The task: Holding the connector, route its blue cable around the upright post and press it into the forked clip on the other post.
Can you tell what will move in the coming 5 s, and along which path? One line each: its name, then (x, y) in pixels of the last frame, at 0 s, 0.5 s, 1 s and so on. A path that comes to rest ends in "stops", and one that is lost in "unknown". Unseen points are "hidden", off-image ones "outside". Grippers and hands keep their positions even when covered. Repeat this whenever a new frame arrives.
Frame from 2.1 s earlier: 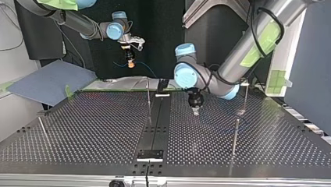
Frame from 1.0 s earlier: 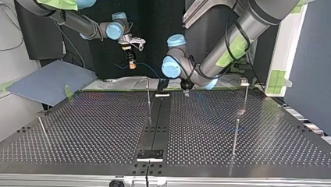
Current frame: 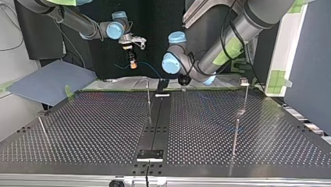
blue cable with connector: (180, 86) (181, 83) (182, 79) (182, 76) (182, 75) (182, 74) (182, 74) (181, 74) (180, 77) (179, 81) (178, 85)
robot's left gripper: (186, 87) (183, 82) (180, 79) (172, 74) (169, 74) (166, 72) (163, 73) (162, 73) (159, 71) (158, 74) (158, 77)
robot's right gripper: (134, 64) (134, 66) (138, 65) (138, 65) (135, 67) (135, 68) (134, 70) (133, 70) (130, 74) (127, 77) (123, 78)

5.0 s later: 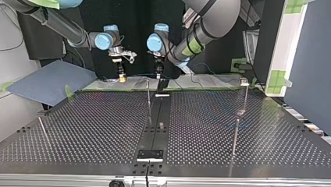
blue cable with connector: (178, 85) (177, 86) (176, 88) stops
robot's left gripper: (158, 77) (159, 79) (159, 82) (160, 85) (162, 88) (162, 88) (160, 87) (157, 86) (155, 83) (153, 76) (149, 72)
robot's right gripper: (123, 78) (121, 80) (118, 82) (117, 83) (117, 85) stops

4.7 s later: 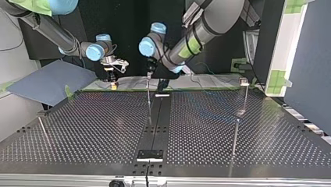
robot's left gripper: (150, 74) (148, 69) (147, 70) (148, 71) (148, 69) (152, 66) (154, 65) (151, 61) (146, 49) (150, 41) (161, 37)
robot's right gripper: (115, 86) (115, 85) (114, 85) (114, 86) (115, 86) (115, 86) (115, 85) (114, 85) (112, 86) (110, 86) (105, 84)

